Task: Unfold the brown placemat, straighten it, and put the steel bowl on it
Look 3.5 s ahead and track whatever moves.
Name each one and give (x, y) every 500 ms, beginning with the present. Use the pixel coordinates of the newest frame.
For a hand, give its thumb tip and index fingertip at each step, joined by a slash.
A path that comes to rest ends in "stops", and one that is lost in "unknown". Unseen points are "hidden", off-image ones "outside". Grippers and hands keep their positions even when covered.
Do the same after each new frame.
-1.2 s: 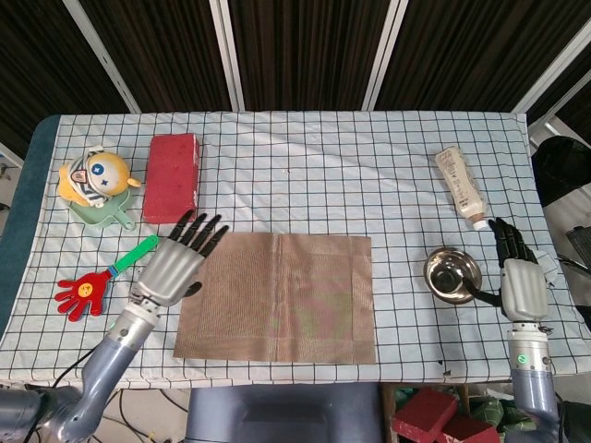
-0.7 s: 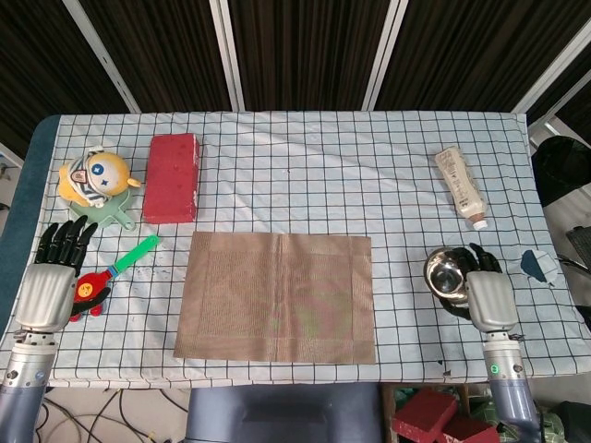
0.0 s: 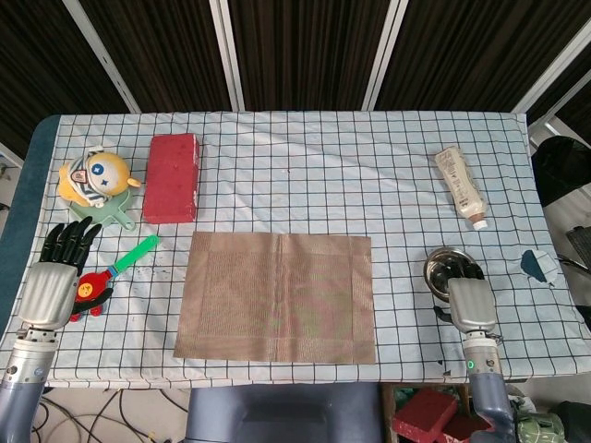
steel bowl: (452, 275) (452, 271) (437, 268) (397, 270) (333, 273) (296, 278) (284, 278) (283, 291)
right robot hand: (435, 307)/(447, 268) (443, 295)/(454, 268) (434, 290)/(440, 269) (405, 283)/(403, 265) (347, 281)/(342, 258) (307, 285)/(302, 263) (300, 286)/(295, 265) (316, 309)/(311, 270)

